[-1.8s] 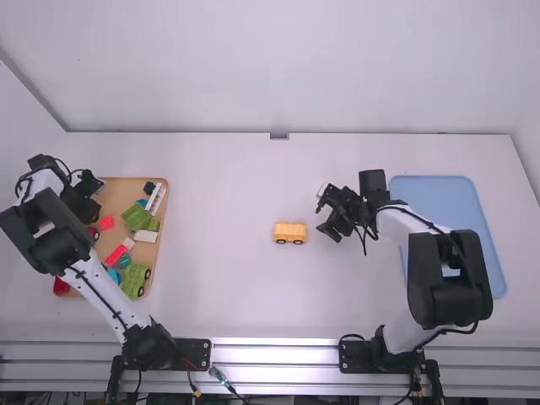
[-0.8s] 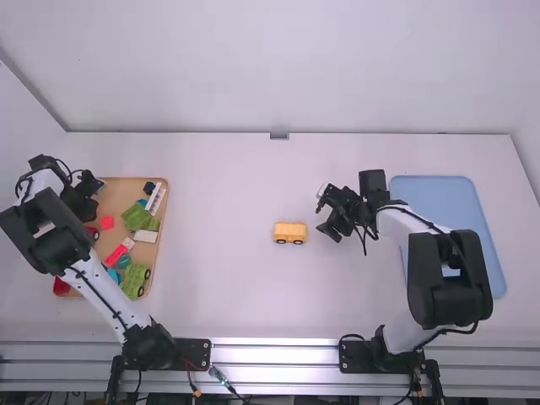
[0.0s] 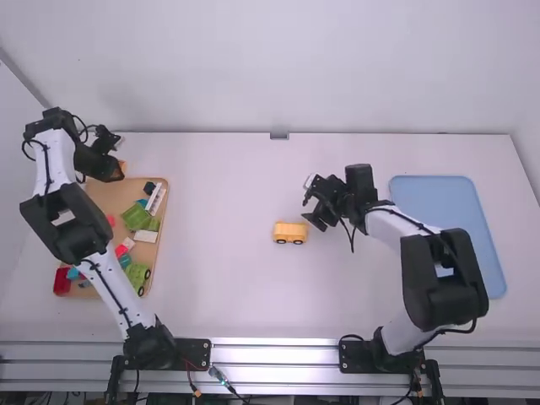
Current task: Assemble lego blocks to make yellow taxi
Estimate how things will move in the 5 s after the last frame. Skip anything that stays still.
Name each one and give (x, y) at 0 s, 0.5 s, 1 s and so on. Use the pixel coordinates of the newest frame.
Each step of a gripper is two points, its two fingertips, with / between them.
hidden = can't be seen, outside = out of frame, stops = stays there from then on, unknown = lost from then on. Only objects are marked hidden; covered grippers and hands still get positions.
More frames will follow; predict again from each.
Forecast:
yellow lego brick: (119, 169) (180, 154) (236, 177) (275, 190) (284, 187) (284, 189) (277, 196) stops
robot's left gripper: (111, 175)/(118, 178) (178, 157)/(182, 162) (244, 173)/(247, 180) (279, 196)/(278, 205) (293, 188)/(293, 197) (285, 186)/(287, 196) (278, 194)/(278, 204) stops
robot's right gripper: (303, 215)/(318, 187) (283, 198)/(301, 170) (296, 187)/(312, 159) (285, 205)/(287, 172) (288, 207)/(288, 176) (293, 203)/(294, 171) (287, 208)/(285, 182) (278, 212)/(275, 188) (276, 209)/(274, 187) (272, 206)/(271, 188) (273, 202)/(273, 192)

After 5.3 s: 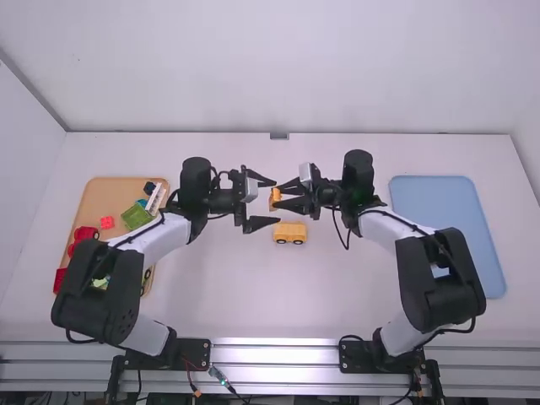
yellow lego brick: (275, 199) (281, 195) (253, 199) (254, 209) (255, 219) (256, 229) stops
robot's left gripper: (277, 185)/(280, 217) (241, 177)/(257, 205) (175, 164)/(196, 192) (157, 168)/(178, 197) (158, 170)/(179, 198) (159, 171)/(180, 200) (209, 173)/(221, 205) (245, 198)/(248, 225) (257, 209)/(254, 240) (258, 216)/(255, 240) (257, 228)/(256, 237)
robot's right gripper: (273, 203)/(273, 194) (276, 195)/(279, 188) (251, 202)/(254, 194) (237, 236)/(238, 228) (246, 232)/(246, 224) (246, 238)/(249, 208) (256, 208)/(259, 177) (289, 214)/(293, 188) (293, 229)/(298, 198) (297, 244)/(302, 213) (298, 243)/(301, 218)

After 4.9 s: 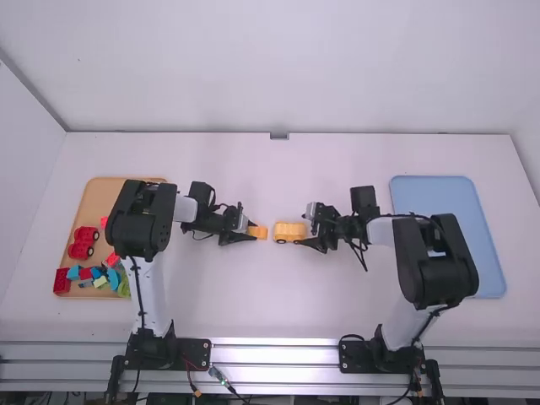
yellow lego brick: (257, 232) (259, 229) (259, 221) (269, 223) (279, 225) (284, 226) stops
robot's left gripper: (257, 227)/(256, 238) (258, 225)/(258, 234) (258, 218)/(258, 227) (275, 212)/(274, 221) (285, 217)/(285, 225) (284, 222)/(284, 230) (284, 224)/(284, 233) stops
robot's right gripper: (298, 241)/(302, 217) (296, 241)/(299, 216) (294, 242)/(297, 217) (289, 243)/(292, 218) (290, 243)/(291, 224) (289, 245)/(289, 223) stops

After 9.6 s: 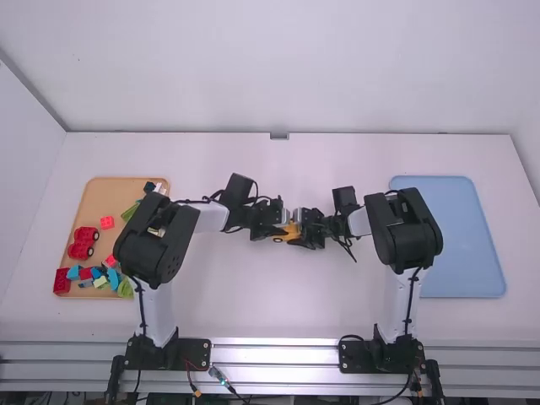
robot's left gripper: (286, 224)/(286, 233) (286, 224)/(286, 233) (285, 223)/(285, 234) (285, 220)/(285, 235) (272, 213)/(273, 233) (280, 214)/(279, 234) (285, 222)/(284, 234) stops

